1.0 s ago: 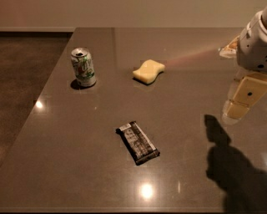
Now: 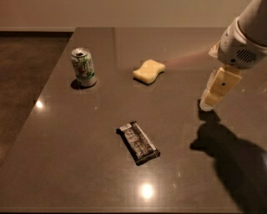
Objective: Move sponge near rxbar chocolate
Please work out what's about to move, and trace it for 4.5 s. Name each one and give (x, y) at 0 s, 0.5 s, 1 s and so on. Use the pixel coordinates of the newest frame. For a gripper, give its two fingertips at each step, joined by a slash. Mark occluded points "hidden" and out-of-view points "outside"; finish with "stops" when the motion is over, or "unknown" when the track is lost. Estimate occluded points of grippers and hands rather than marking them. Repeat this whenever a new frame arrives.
yellow sponge: (149, 71) (149, 71) (149, 71) (149, 71) (148, 71) (144, 70) (144, 71) (144, 77) (143, 87) (139, 95)
robot gripper: (205, 108)/(210, 53) (181, 102)/(193, 58) (157, 95)/(175, 62) (144, 92)/(161, 62) (135, 91)/(152, 63) (136, 86)/(146, 69) (139, 87)/(146, 73) (142, 95)/(148, 80) (144, 107)/(149, 90) (142, 115)/(146, 98)

